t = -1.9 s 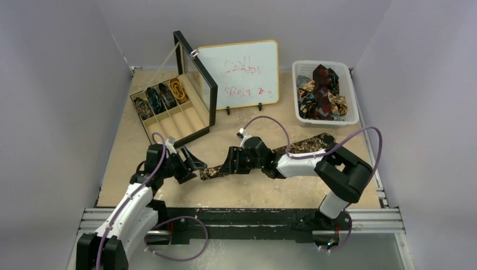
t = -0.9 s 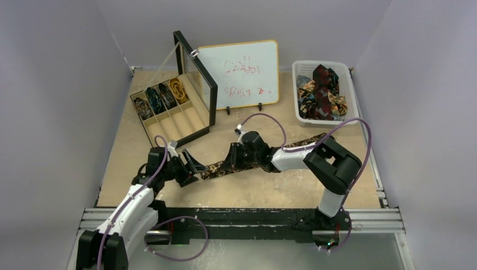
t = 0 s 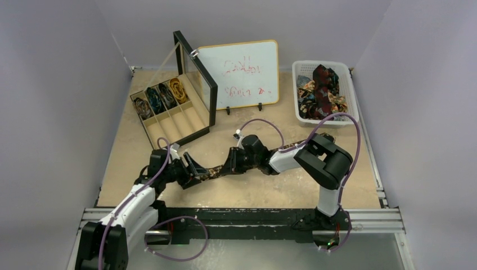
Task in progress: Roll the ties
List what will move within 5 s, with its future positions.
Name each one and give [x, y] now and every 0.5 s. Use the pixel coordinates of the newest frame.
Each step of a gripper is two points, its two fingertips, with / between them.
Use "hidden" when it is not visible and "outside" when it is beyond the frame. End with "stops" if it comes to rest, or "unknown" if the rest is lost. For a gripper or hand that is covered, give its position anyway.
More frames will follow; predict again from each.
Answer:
robot's right gripper: [219, 173]/[221, 173] [217, 172]/[222, 172] [220, 168]/[224, 168] [218, 168]/[219, 168] [218, 170]/[219, 170] [218, 171]/[219, 171] [217, 172]/[217, 172] [217, 168]/[221, 168] [213, 167]/[214, 167] [216, 159]/[224, 157] [214, 169]/[222, 168]

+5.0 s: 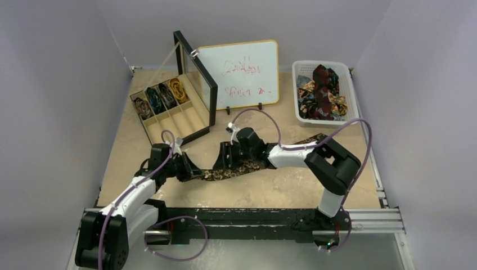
robot's left gripper: [203, 173]/[204, 173] [201, 174]/[205, 171] [193, 177]/[204, 167] [181, 177]/[192, 161] [179, 180]/[190, 163] [179, 180]/[190, 163] [180, 180]/[191, 162] [189, 182]/[200, 168] [191, 182]/[201, 170] [192, 181]/[201, 171] [194, 179]/[199, 174]
robot's right gripper: [214, 167]/[222, 166] [216, 172]/[217, 172] [218, 170]/[227, 168] [213, 166]/[218, 148] [202, 186]/[201, 167] [200, 182]/[199, 175] [203, 183]/[202, 164] [216, 161]/[226, 158] [213, 174]/[218, 174] stops

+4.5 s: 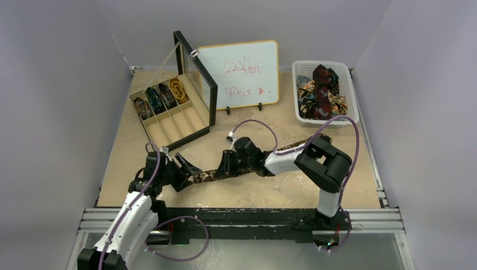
robot's left gripper: [192, 181]/[201, 171] [194, 180]/[199, 173] [195, 179]/[199, 175] [197, 178]/[198, 177] [198, 177]/[199, 177] [199, 172]/[200, 171] [202, 167]/[203, 166] [211, 166]/[212, 165] [212, 164]/[213, 164] [215, 164]/[216, 164] [223, 168]/[226, 167]
robot's right gripper: [214, 176]/[217, 176] [215, 177]/[217, 177] [215, 177]/[216, 177] [212, 176]/[216, 176] [215, 172]/[217, 172] [216, 172]/[216, 172] [215, 169]/[215, 169] [211, 169]/[211, 169] [213, 169]/[215, 169] [228, 160]/[230, 160] [241, 150]/[248, 152]

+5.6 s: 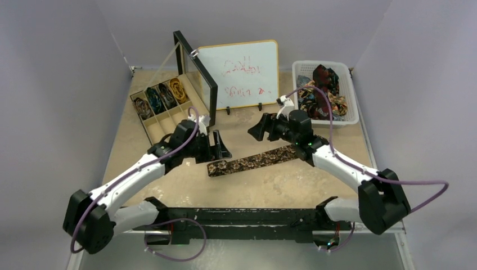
robot's left gripper: [216, 158]/[231, 155] [194, 171]/[208, 160] [189, 173]/[201, 160] [188, 174]/[200, 160] [188, 173]/[200, 160] [188, 172]/[201, 158] [195, 172]/[208, 160] [198, 171]/[210, 160] [199, 172]/[211, 162] stops
robot's right gripper: [248, 131]/[262, 128] [218, 163]/[221, 144] [213, 179]/[211, 159] [211, 175]/[211, 162] [211, 174]/[210, 163] [221, 150]/[231, 133] [225, 159]/[235, 160] [224, 161]/[230, 162] [225, 164]/[229, 165] [223, 161]/[228, 162] [225, 165]/[228, 165]

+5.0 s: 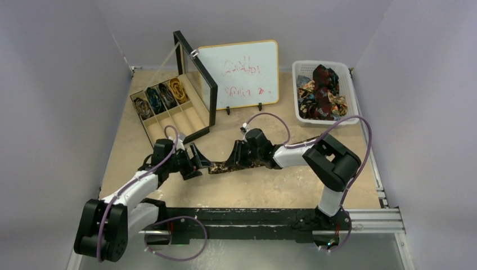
robot's left gripper: [202, 172]/[213, 164] [206, 170]/[213, 165] [208, 168]/[213, 165] [210, 166]/[212, 165] [210, 167]/[211, 166] [206, 168]/[212, 165] [206, 167]/[212, 162] [204, 165]/[208, 162] [207, 164]/[208, 163] [205, 163]/[206, 162] [201, 159]/[202, 158]

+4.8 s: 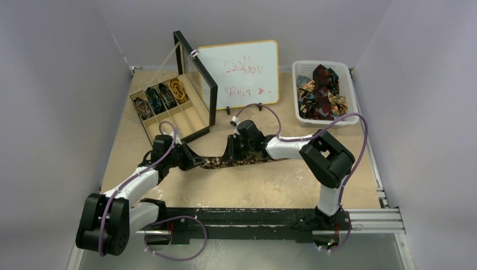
robot's left gripper: [204, 161]/[205, 160] [199, 157]/[200, 157] [198, 153]/[200, 153] [196, 151]/[198, 150] [201, 151]/[203, 151] [210, 152]/[213, 152] [221, 152]/[236, 153] [203, 145]/[221, 141] [187, 158]/[203, 150] [189, 160]/[203, 152] [191, 160]/[205, 153]
robot's right gripper: [222, 160]/[223, 160] [217, 161]/[218, 161] [216, 160]/[217, 160] [230, 157]/[232, 157] [236, 154]/[238, 154] [241, 155]/[243, 156] [245, 156]/[249, 157] [230, 146]/[244, 141] [214, 161]/[220, 143] [216, 167]/[219, 148] [217, 166]/[218, 153]

